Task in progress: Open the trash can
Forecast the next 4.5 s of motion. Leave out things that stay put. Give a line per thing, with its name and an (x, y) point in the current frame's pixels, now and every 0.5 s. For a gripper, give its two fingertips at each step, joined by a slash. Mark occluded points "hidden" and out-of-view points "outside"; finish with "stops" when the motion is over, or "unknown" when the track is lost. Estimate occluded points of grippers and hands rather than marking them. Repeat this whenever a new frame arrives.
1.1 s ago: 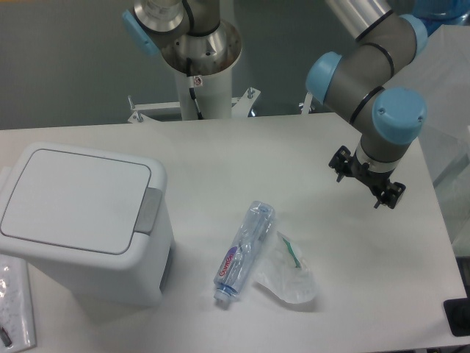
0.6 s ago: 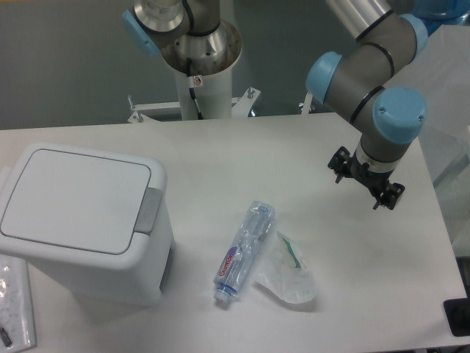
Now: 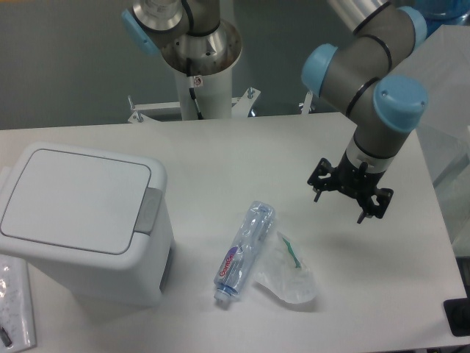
white trash can lid: (76, 201) (76, 201) (76, 201) (76, 201) (76, 201) (76, 201) (76, 201) (49, 185) (15, 165) (15, 164)
gripper: (359, 220)/(318, 200) (337, 233)/(289, 221) (301, 240)/(247, 228) (235, 233)/(177, 217) (204, 236)/(149, 217) (204, 235)/(150, 216) (204, 234)/(151, 216) (204, 235)/(151, 217) (204, 235)/(151, 217) (233, 236)/(177, 220)

